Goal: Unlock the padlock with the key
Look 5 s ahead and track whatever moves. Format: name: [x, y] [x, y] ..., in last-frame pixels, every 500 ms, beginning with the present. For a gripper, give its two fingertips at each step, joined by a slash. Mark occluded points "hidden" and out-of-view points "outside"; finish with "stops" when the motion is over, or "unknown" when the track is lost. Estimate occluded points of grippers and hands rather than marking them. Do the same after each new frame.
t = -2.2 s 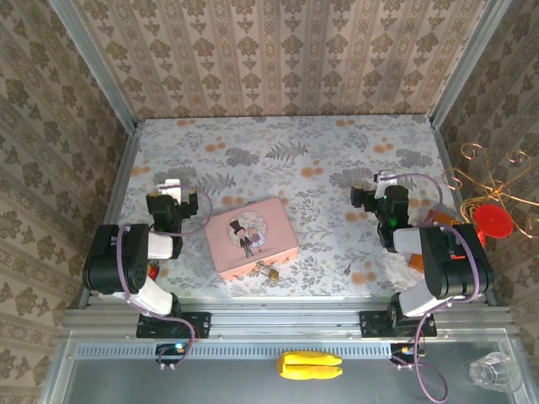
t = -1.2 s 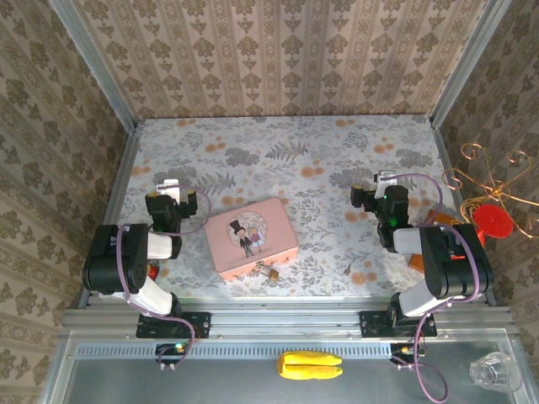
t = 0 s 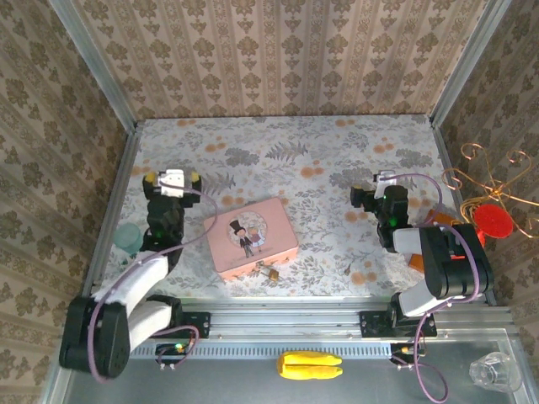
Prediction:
red plastic goblet: [476, 233] [480, 238] stops
robot's left gripper: [157, 173]/[191, 173] [143, 177]/[176, 167] [164, 196]/[188, 183] [207, 198]/[236, 199] [211, 204]/[240, 209] [205, 203]/[235, 207] stops
robot's right gripper: [358, 186]/[386, 186] [356, 187]/[385, 185] [350, 164]/[380, 161] [327, 165]/[354, 166] [300, 183]/[332, 180] [314, 233]/[341, 236] [333, 267]/[351, 274] [337, 268]/[351, 274] [345, 273]/[352, 276] [344, 273]/[347, 273] [341, 267]/[342, 267]

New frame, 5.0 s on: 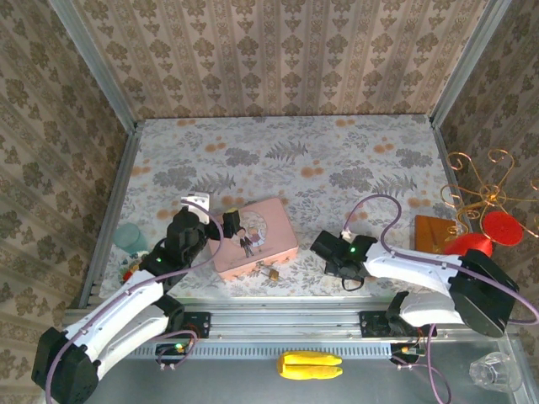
small metal key: hidden hidden hidden hidden hidden [280, 215] [279, 213] [276, 209] [280, 220] [282, 226] [283, 227]
robot's left gripper: [204, 205]/[234, 209] [208, 205]/[237, 209] [250, 211]/[269, 226] [274, 214]/[285, 236] [281, 211]/[287, 225] [283, 213]/[285, 218] [281, 212]/[281, 212] [272, 204]/[272, 205] [278, 222]/[278, 223] [280, 226]/[280, 227] [280, 226]/[280, 226]
robot's right gripper: [341, 267]/[342, 267] [329, 246]/[330, 247] [311, 218]/[312, 218] [296, 210]/[297, 210] [283, 210]/[284, 210] [280, 211]/[281, 211] [284, 212]/[284, 212] [295, 210]/[303, 212] [294, 213]/[303, 220] [286, 224]/[291, 228] [286, 223]/[290, 226]

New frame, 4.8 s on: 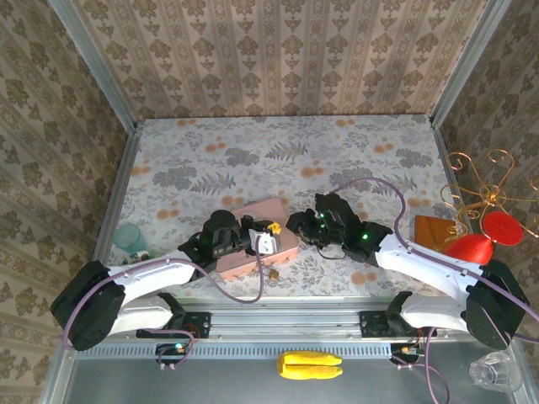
small metal key: [283, 227] [284, 226] [286, 225] [296, 200] [286, 200] [277, 199] [267, 198] [268, 196] [269, 194] [272, 198] [274, 205]
robot's left gripper: [280, 227]/[280, 227] [281, 225]/[281, 225] [280, 221]/[281, 226] [263, 198]/[277, 219] [248, 183]/[259, 191] [255, 182]/[258, 187] [259, 186]/[261, 190] [267, 192]/[268, 194] [268, 193]/[268, 193] [269, 196]/[269, 196] [272, 206]/[272, 206]
robot's right gripper: [286, 224]/[290, 227] [285, 222]/[289, 226] [286, 223]/[287, 224] [297, 201]/[297, 202] [287, 199]/[288, 199] [276, 199]/[276, 199] [272, 197]/[272, 197] [272, 195]/[273, 195] [274, 193]/[274, 193] [282, 196]/[292, 196] [279, 205]/[286, 204]

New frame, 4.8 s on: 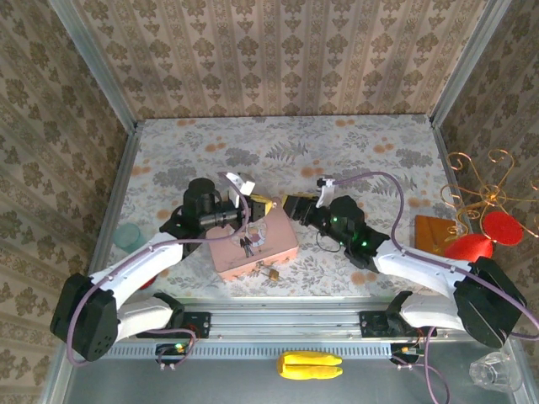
small metal key: [275, 205] [274, 206] [274, 207] [275, 206] [275, 206] [275, 206] [275, 203] [281, 203] [288, 210] [294, 217] [295, 220]
robot's left gripper: [271, 203]/[271, 203] [273, 205]/[273, 206] [272, 203]/[272, 203] [273, 202]/[273, 203] [273, 203]/[273, 204] [274, 204]/[274, 205] [271, 200]/[274, 207] [228, 202]/[248, 208] [209, 244]/[238, 258] [211, 264]/[241, 277] [213, 263]/[238, 270]
robot's right gripper: [284, 197]/[293, 197] [276, 206]/[282, 204] [276, 208]/[280, 206] [276, 209]/[280, 206] [274, 209]/[278, 205] [275, 208]/[277, 207] [277, 206]/[278, 206] [284, 206]/[285, 206] [293, 214]/[293, 214] [299, 218]/[299, 217] [301, 220]/[302, 220]

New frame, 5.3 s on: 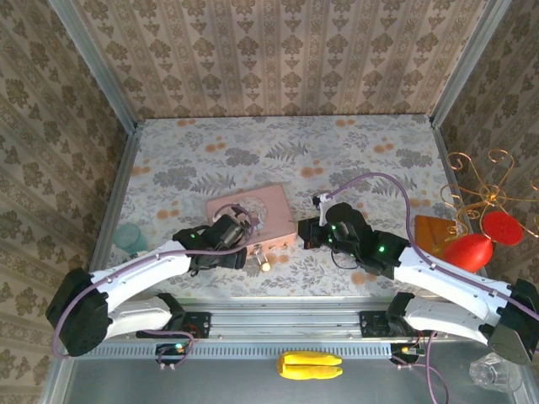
pink tin box: [252, 222] [254, 204] [257, 186] [258, 179] stops
brass padlock: [264, 263] [263, 244] [262, 225] [261, 217] stops
robot's left gripper: [214, 250]/[238, 255] [221, 227]/[244, 229] [223, 206]/[245, 206] [218, 208]/[241, 209] [245, 218]/[264, 224] [248, 216]/[264, 219] [253, 216]/[266, 218] [257, 215]/[266, 216] [264, 217]/[272, 218] [263, 217]/[270, 217] [268, 217]/[270, 217]

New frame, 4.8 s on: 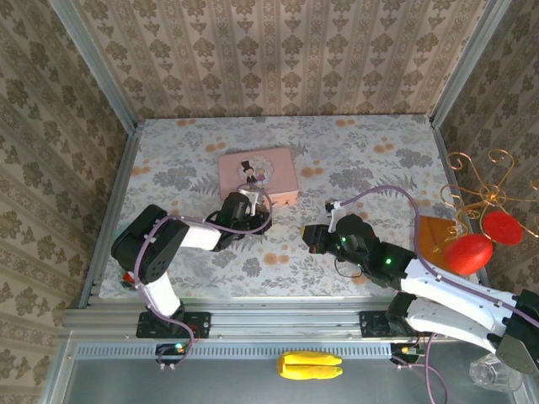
small metal key: [298, 228] [294, 230] [290, 235] [285, 237] [281, 234] [276, 230] stops
robot's right gripper: [303, 229]/[303, 229] [302, 230]/[302, 231] [294, 236]/[294, 236] [289, 244]/[289, 245] [279, 242]/[279, 243] [282, 232]/[282, 232] stops

